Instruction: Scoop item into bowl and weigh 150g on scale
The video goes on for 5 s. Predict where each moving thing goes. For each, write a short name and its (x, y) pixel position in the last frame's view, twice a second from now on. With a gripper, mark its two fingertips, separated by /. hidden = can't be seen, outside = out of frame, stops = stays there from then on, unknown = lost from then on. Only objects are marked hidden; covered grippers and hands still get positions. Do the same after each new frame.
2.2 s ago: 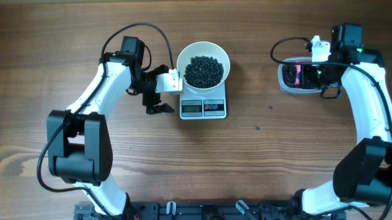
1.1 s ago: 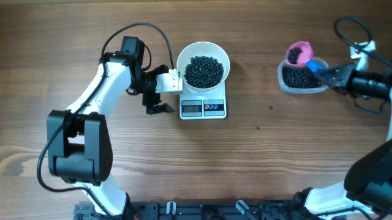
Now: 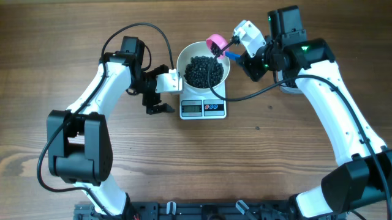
pink scoop with blue handle: (223, 49) (228, 42) (258, 39) (287, 36) (295, 51) (303, 66) (309, 72) (313, 68) (262, 57) (221, 47) (234, 41)
robot's right gripper: (238, 62)/(240, 59) (242, 48)/(243, 45) (253, 44)/(255, 41) (306, 56)/(309, 54) (314, 87)/(317, 87) (304, 90)/(306, 91) (306, 86)/(308, 87) (309, 82)/(312, 83) (302, 53)/(304, 53) (239, 60)/(241, 58) (238, 60)/(240, 57)

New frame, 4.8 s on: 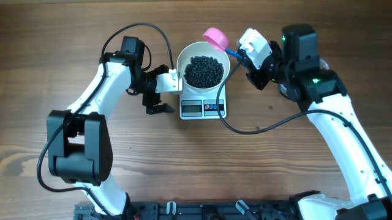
pink scoop with blue handle: (222, 44) (247, 37) (273, 50) (299, 66) (311, 74) (313, 78) (316, 80) stops
robot's right gripper: (239, 60)/(241, 57) (251, 55)/(254, 53) (321, 54)/(323, 55) (334, 56)/(336, 57) (322, 76)/(323, 78) (313, 80)/(315, 82) (342, 59)/(364, 79) (313, 12)/(336, 25) (271, 34)/(296, 45) (276, 21)/(294, 43) (287, 1)/(314, 12)

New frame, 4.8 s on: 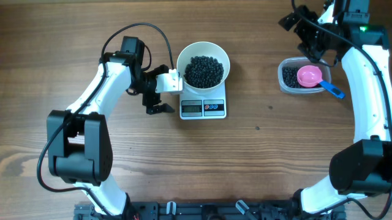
robot's right gripper: (281, 22)/(300, 44) outside (283, 72)/(330, 52) (295, 110)/(337, 101) (289, 108)/(324, 106) (283, 113)/(316, 112) stops

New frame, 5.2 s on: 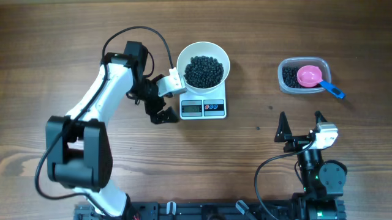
robot's left gripper: (173, 96)/(178, 120) (169, 103)/(174, 128) (172, 93)/(175, 120) (179, 98)/(181, 124) (179, 99)/(182, 125) (177, 104)/(182, 129) (177, 105)/(182, 130) (177, 106)/(182, 131) (145, 85)/(164, 109) (125, 88)/(161, 115) (95, 109)/(119, 109)

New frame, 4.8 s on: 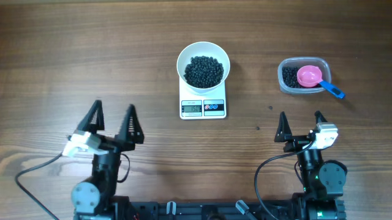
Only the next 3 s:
robot's left gripper: (100, 101)/(131, 106) (101, 111)/(129, 109) (108, 118)/(139, 117) (99, 120)/(130, 115) stops

